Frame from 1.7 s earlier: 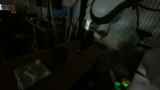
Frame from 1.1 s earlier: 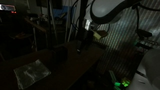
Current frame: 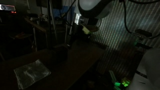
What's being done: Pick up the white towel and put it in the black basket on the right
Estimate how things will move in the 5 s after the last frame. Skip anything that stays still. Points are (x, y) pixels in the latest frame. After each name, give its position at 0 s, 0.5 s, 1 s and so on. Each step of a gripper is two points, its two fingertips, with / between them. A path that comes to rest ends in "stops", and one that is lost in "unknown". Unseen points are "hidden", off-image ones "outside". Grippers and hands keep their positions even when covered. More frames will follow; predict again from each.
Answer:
white towel: (32, 74) (32, 74) (32, 74) (32, 74) (32, 74) (32, 74) (32, 74) (32, 74) (32, 74) (31, 75) (28, 76)
black robot gripper: (69, 49)/(78, 45) (48, 46)/(59, 42) (36, 49)/(48, 45) (24, 52)/(38, 48) (14, 57)/(30, 52) (13, 65)/(30, 59) (16, 70)/(32, 63) (20, 74)/(33, 66) (24, 78)/(34, 69) (23, 77)/(26, 75) (20, 77)/(22, 75)

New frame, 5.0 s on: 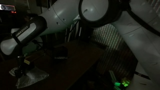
white towel: (28, 76) (26, 70) (40, 58) (54, 48) (62, 46) (62, 49) (61, 51) (61, 52) (60, 52) (59, 53) (58, 53)
black basket: (60, 55) (60, 55) (60, 55) (60, 55) (60, 55) (60, 55) (60, 55) (60, 55) (59, 55) (58, 56) (57, 56)
black robot gripper: (20, 77)/(22, 75) (16, 66)/(18, 64) (33, 53)/(35, 51) (50, 41)/(52, 40) (57, 40)/(60, 39) (56, 44)/(59, 43) (54, 48)/(57, 47) (54, 50)/(56, 48) (53, 51)/(55, 50) (52, 52)/(54, 51) (51, 51)/(56, 49)

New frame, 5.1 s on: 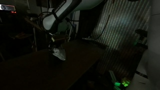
white towel: (58, 52) (57, 52) (57, 52) (57, 52) (57, 52) (57, 52) (57, 52) (57, 52) (56, 53) (55, 53) (54, 53)
black robot gripper: (51, 51)/(56, 48) (49, 51)/(58, 47) (51, 47)/(60, 42) (51, 43)/(61, 39) (52, 42)/(58, 40) (53, 45)/(56, 43) (52, 47)/(54, 46) (52, 50)/(54, 49) (52, 52)/(54, 51) (52, 55)/(54, 54) (50, 55)/(52, 54)

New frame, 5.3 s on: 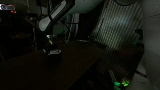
black robot gripper: (48, 55)/(50, 54) (48, 49)/(50, 48) (50, 48)/(52, 47) (51, 47)/(53, 46) (54, 48)/(56, 48) (59, 48)/(61, 47) (60, 48)/(62, 48) (58, 49)/(60, 49) (57, 50)/(59, 50) (55, 51)/(57, 51) (52, 49)/(54, 49)

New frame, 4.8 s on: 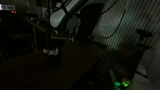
black robot gripper: (54, 50)/(56, 50) (49, 47)/(51, 47) (46, 49)/(48, 49) (47, 51)/(49, 50) (48, 52)/(50, 52) (49, 55)/(51, 54) (50, 57)/(52, 57) (50, 58)/(52, 57) (49, 57)/(51, 56) (48, 56)/(50, 55) (47, 55)/(49, 54)

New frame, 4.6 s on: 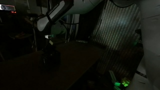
black robot gripper: (48, 56)/(50, 55) (47, 54)/(49, 53) (47, 53)/(49, 52) (48, 52)/(50, 51) (48, 52)/(50, 51) (47, 54)/(49, 53) (48, 56)/(50, 55) (49, 58)/(51, 57) (50, 59)/(52, 58) (50, 58)/(52, 57) (50, 53)/(52, 52)

